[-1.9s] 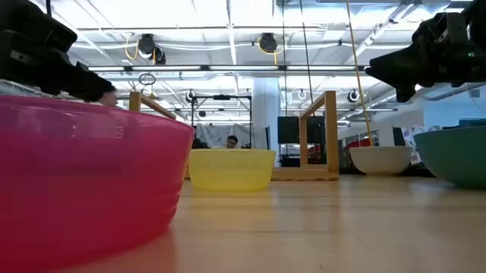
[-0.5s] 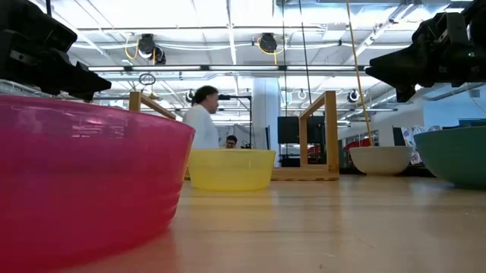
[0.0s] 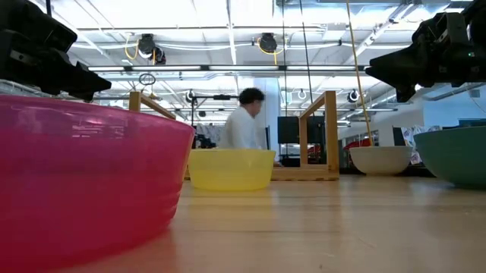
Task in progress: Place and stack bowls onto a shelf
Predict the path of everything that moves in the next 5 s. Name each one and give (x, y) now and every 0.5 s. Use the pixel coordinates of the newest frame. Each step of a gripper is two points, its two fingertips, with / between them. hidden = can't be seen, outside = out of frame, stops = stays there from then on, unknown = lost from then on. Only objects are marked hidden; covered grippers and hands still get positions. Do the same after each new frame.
robot's left gripper: (111, 87)/(105, 85) (111, 88)/(105, 85) (111, 88)/(105, 84) (116, 87)/(112, 80) (120, 26)/(117, 17) (151, 26)/(147, 20) (168, 46)/(161, 41) (198, 81)/(192, 78) (194, 96)/(183, 94) (215, 113)/(205, 114) (215, 126)/(206, 125)

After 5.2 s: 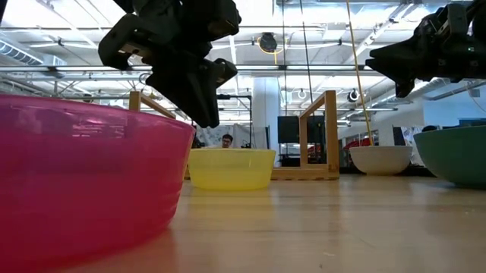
yellow translucent bowl: (232, 169) (232, 169) (232, 169) (231, 169) (226, 169) (219, 157) (208, 121) (195, 97) (197, 107) (196, 120) (193, 135)
robot's left gripper: (214, 126)/(206, 125) (220, 122)/(212, 121) (219, 146)/(211, 145) (215, 151)/(207, 150) (203, 183)/(197, 183) (208, 185)/(208, 185) (211, 109)/(211, 109) (210, 91)/(211, 91) (216, 102)/(216, 102) (218, 139)/(219, 139) (210, 151)/(211, 151)

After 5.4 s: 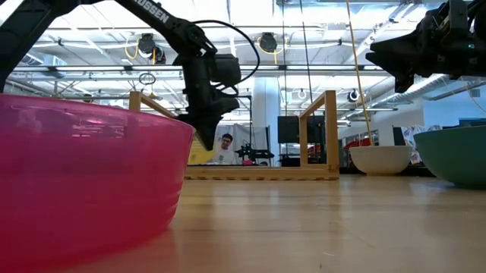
yellow translucent bowl: (191, 147) (191, 151) (190, 161) stops
robot's left gripper: (209, 151)/(211, 151) (209, 151)/(211, 150) (209, 152)/(214, 151) (234, 80)/(237, 75) (195, 16)/(196, 10) (92, 19)/(96, 12) (65, 15)/(61, 6) outside outside (27, 122)/(15, 121) (32, 125)/(20, 123)
robot's right gripper: (370, 52)/(366, 60) (370, 52)/(366, 60) (370, 52)/(366, 60) (373, 33)/(368, 43) (373, 30)/(369, 40) (374, 28)/(369, 39) (376, 20)/(371, 31) stops

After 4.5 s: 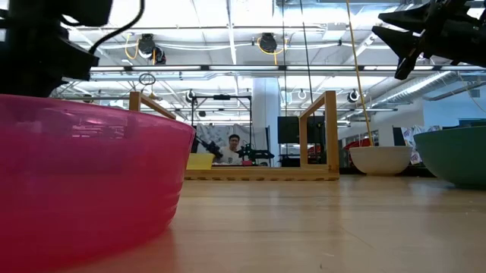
robot's left gripper: (26, 121)/(13, 121) (32, 125)/(20, 123) (20, 128)/(7, 125) (18, 130)/(5, 128) (20, 131)/(8, 129) (21, 132)/(9, 129) (21, 132)/(9, 129) (3, 145)/outside outside outside outside

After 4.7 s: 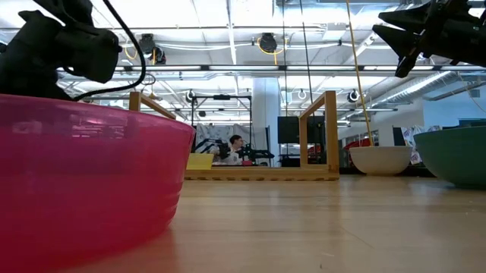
light pink bowl: hidden hidden (118, 15) (186, 47) (254, 78) (257, 103) (259, 129) (263, 146) (270, 149) (277, 153) (270, 154)
robot's left gripper: outside outside (125, 30)/(125, 30) (209, 52)/(209, 52) (239, 85)/(239, 85) (246, 118)/(246, 118) (244, 136)/(244, 136) (242, 148)/(243, 148) (255, 146)/(255, 146) (250, 143)/(255, 142) (249, 109)/(253, 107)

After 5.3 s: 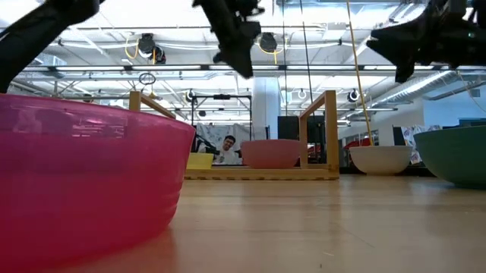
green bowl: (478, 157) (478, 157) (478, 157) (478, 157) (477, 156) (470, 153) (470, 155) (470, 157) (470, 157) (458, 144) (429, 112)
robot's left gripper: (249, 78)/(252, 76) (237, 16)/(239, 14) outside outside outside stops
robot's right gripper: (373, 25)/(369, 33) (405, 6)/(400, 15) (453, 17)/(446, 27) (449, 51)/(443, 59) (448, 106)/(443, 111) (451, 132)/(445, 134) (431, 120)/(426, 122) (431, 130)/(427, 131) (427, 135)/(424, 137) (428, 143)/(426, 144) (429, 139)/(429, 139)

